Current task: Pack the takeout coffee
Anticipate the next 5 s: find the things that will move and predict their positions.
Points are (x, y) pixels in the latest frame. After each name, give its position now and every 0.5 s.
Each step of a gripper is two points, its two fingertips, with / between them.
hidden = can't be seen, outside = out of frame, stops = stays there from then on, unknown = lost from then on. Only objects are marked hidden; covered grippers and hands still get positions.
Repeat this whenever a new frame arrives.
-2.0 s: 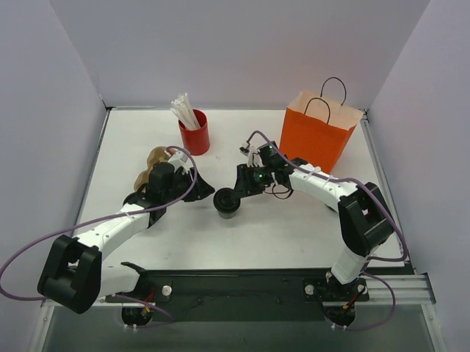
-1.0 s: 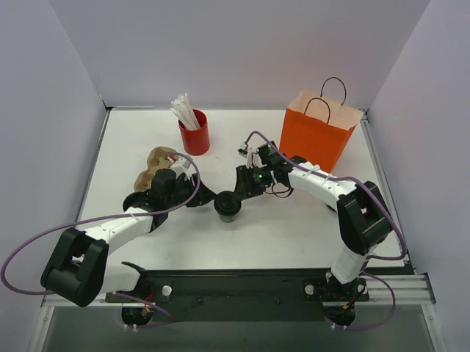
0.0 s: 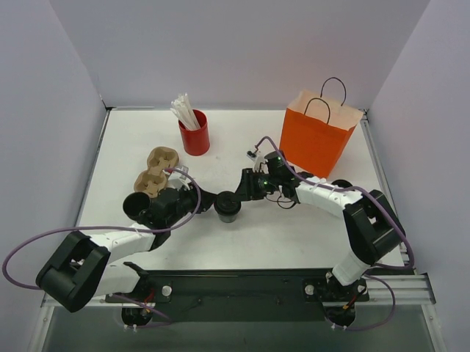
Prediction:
coffee cup with black lid: (228, 206) (232, 206) (236, 205) stops
robot's left gripper: (211, 198)/(217, 198) (218, 197)/(223, 196) (224, 197)/(228, 196) (226, 196)/(230, 195) (227, 195)/(233, 194) (222, 197)/(231, 197) (219, 203)/(227, 203) (216, 215)/(224, 216) (220, 213)/(227, 212) (221, 210)/(228, 210) (223, 206)/(229, 206)
robot's right gripper: (233, 201)/(237, 200) (237, 200)/(241, 200) (242, 201)/(246, 201) stops

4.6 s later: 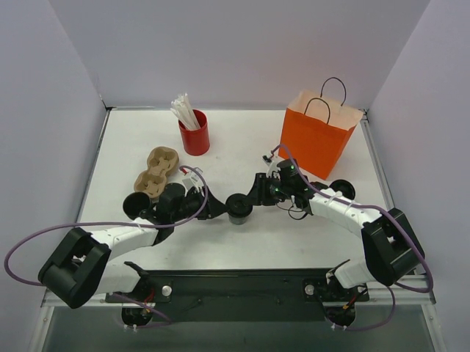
coffee cup with black lid: (239, 208) (240, 205) (241, 202) (239, 201) (240, 201) (241, 198) (242, 197) (240, 199) (235, 203) (233, 205) (234, 209)
robot's left gripper: (223, 208)/(229, 208) (223, 205)/(229, 204) (225, 203)/(231, 202) (219, 196)/(226, 195) (222, 193)/(229, 194) (224, 190)/(231, 190) (227, 188)/(234, 187) (222, 188)/(233, 187) (214, 201)/(230, 201) (211, 200)/(225, 200) (206, 203)/(217, 204)
robot's right gripper: (245, 203)/(249, 202) (246, 200)/(250, 200) (246, 197)/(251, 197) (245, 196)/(249, 196) (245, 196)/(249, 196) (246, 194)/(250, 194) (248, 193)/(252, 193) (247, 195)/(251, 195) (241, 200)/(245, 201) (240, 201)/(244, 201) (240, 206)/(243, 204)

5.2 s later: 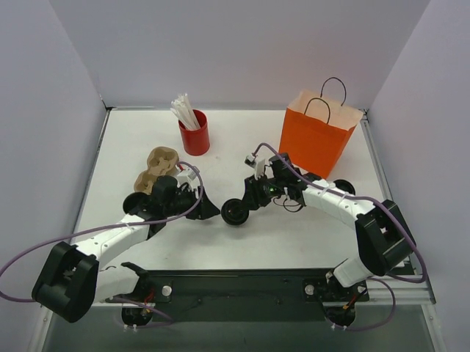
robot's left gripper: (210, 210)/(220, 211) (213, 207)/(222, 208) (215, 201)/(223, 201) (219, 203)/(225, 203) (221, 205)/(225, 204) (224, 202)/(228, 201) (211, 204)/(220, 203) (216, 209)/(224, 208) (220, 211)/(226, 210) (223, 208)/(227, 207) (226, 207)/(227, 206)
robot's right gripper: (240, 208)/(243, 206) (240, 206)/(243, 204) (239, 206)/(242, 203) (239, 205)/(242, 203) (240, 205)/(243, 203) (243, 204)/(246, 203) (242, 204)/(245, 203) (241, 203)/(245, 203) (241, 203)/(245, 203) (242, 201)/(246, 200) (242, 199)/(246, 199)

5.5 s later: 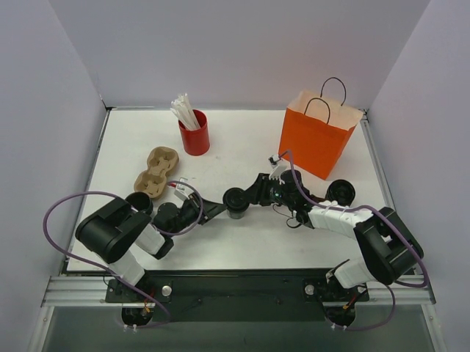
coffee cup with black lid: (236, 203) (234, 202) (235, 202) (236, 200) (238, 199) (238, 198) (237, 199) (235, 202) (236, 202) (236, 202) (239, 189)
robot's left gripper: (225, 208)/(226, 206) (215, 190)/(222, 188) (215, 195)/(222, 194) (220, 193)/(225, 193) (224, 196)/(227, 196) (224, 193)/(228, 192) (218, 194)/(225, 194) (218, 194)/(224, 194) (220, 195)/(226, 195) (218, 191)/(226, 190) (188, 173)/(207, 177)
robot's right gripper: (241, 198)/(245, 197) (240, 196)/(244, 196) (241, 197)/(245, 196) (242, 196)/(246, 195) (243, 195)/(247, 195) (243, 193)/(247, 193) (240, 193)/(244, 191) (238, 197)/(241, 194) (239, 198)/(243, 196) (240, 196)/(244, 194) (250, 193)/(254, 193)

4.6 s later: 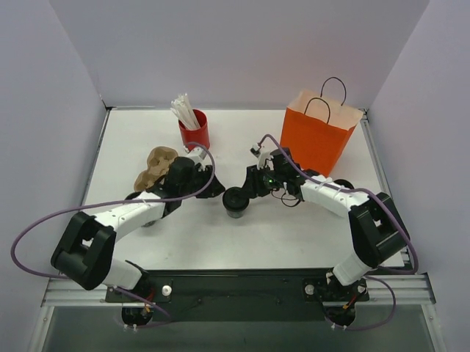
coffee cup with black lid: (236, 202) (239, 186) (244, 167) (245, 153) stops
robot's left gripper: (216, 188)/(225, 188) (185, 176)/(206, 182) (176, 188)/(198, 196) (170, 185)/(194, 193) (165, 185)/(190, 192) (152, 184)/(178, 186) (150, 182)/(177, 187) (154, 182)/(180, 189) stops
robot's right gripper: (240, 196)/(244, 194) (252, 190)/(257, 190) (253, 159)/(257, 161) (250, 148)/(255, 151) (247, 150)/(260, 155) (241, 160)/(255, 160) (288, 147)/(304, 143) (319, 117)/(336, 114) (314, 114)/(325, 109) (315, 119)/(315, 119) (317, 107)/(317, 107)

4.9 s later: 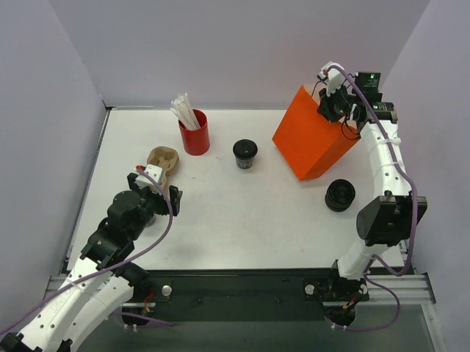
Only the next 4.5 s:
orange paper bag: (319, 132) (294, 137) (264, 162) (250, 179) (251, 181) (253, 180) stops
robot's left gripper: (156, 183)/(182, 191) (150, 182)/(176, 189) (136, 181)/(164, 184) (130, 183)/(159, 184) (132, 183)/(161, 184) (132, 183)/(161, 184) (136, 182)/(165, 184) (157, 164)/(183, 167) (148, 154)/(166, 155) (148, 161)/(165, 165)
robot's right gripper: (318, 109)/(318, 109) (305, 114)/(305, 114) (261, 160)/(261, 160) (248, 194)/(248, 194) (250, 189)/(250, 189) (253, 190)/(253, 185) (256, 193)/(258, 167) (269, 190)/(282, 166) (279, 209)/(295, 196) (284, 212)/(301, 200)

